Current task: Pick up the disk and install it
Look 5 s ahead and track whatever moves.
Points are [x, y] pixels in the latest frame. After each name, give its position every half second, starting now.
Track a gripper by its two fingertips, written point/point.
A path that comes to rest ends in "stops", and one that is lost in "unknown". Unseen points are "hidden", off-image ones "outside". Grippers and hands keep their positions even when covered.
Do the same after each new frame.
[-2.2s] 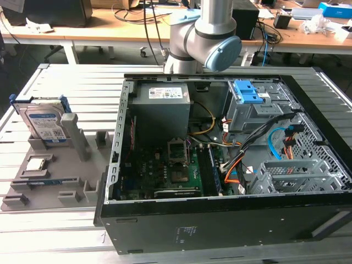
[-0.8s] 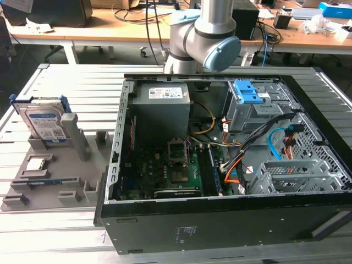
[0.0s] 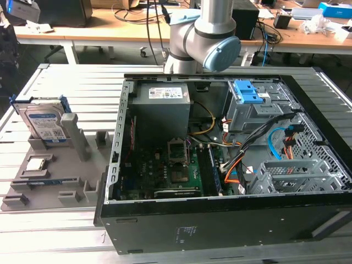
gripper: [17, 84]/[7, 98] [20, 88]/[10, 102] [22, 92]/[12, 106] [23, 94]/[13, 108] [24, 93]/[14, 107] [26, 91]/[16, 105] [26, 92]/[16, 105] [27, 93]/[17, 106] stops

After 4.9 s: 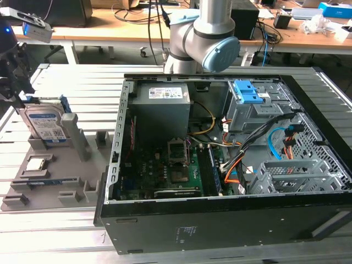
gripper: [28, 95]/[19, 109] [28, 97]/[19, 110] [30, 99]/[21, 113] [31, 101]/[22, 115] [32, 103]/[23, 116] [32, 104]/[24, 118] [33, 106]/[25, 119] [34, 107]/[26, 121] stops

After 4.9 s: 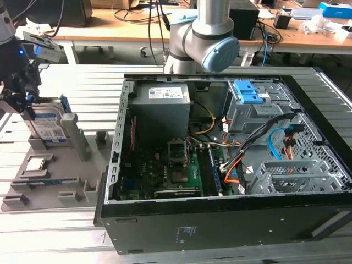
hard disk in blue caddy: [45, 121] [45, 121] [45, 121] [45, 121] [45, 121] [46, 121] [46, 121] [45, 121] [45, 119] [42, 113] [40, 110]
gripper: [36, 108]/[28, 121] [36, 109]/[28, 122] [35, 108]/[27, 121] [35, 108]/[27, 121] [34, 111]/[28, 120] [34, 111]/[28, 119] [34, 111]/[28, 119] [34, 111]/[28, 119] [32, 108]/[26, 116] [28, 102]/[23, 110] [25, 96]/[19, 104]

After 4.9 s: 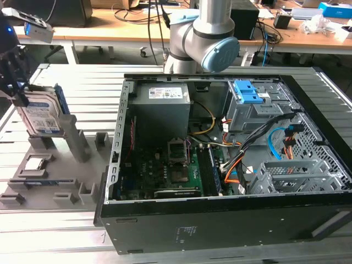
hard disk in blue caddy: [41, 111] [34, 107] [25, 102] [19, 94] [15, 85] [10, 75] [7, 65] [4, 53] [3, 40] [2, 27] [2, 22]
gripper: [26, 97]/[20, 105] [22, 89]/[15, 97] [17, 81]/[11, 89] [13, 72]/[5, 79] [6, 60]/outside [0, 48]/outside outside outside outside outside outside

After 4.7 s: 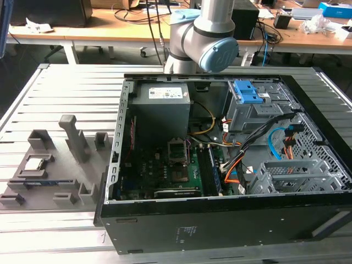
hard disk in blue caddy: [2, 22] [2, 22] [2, 21] [3, 20] [8, 18] [18, 15] [28, 15] [38, 14] [49, 14] [59, 14] [73, 15]

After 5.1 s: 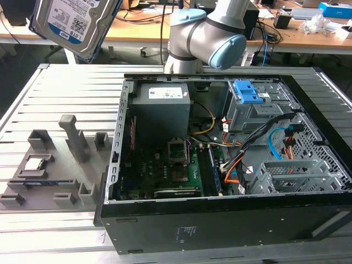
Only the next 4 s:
hard disk in blue caddy: [76, 15] [88, 15] [101, 15] [112, 15] [122, 15] [135, 15] [147, 15] [159, 15] [172, 16]

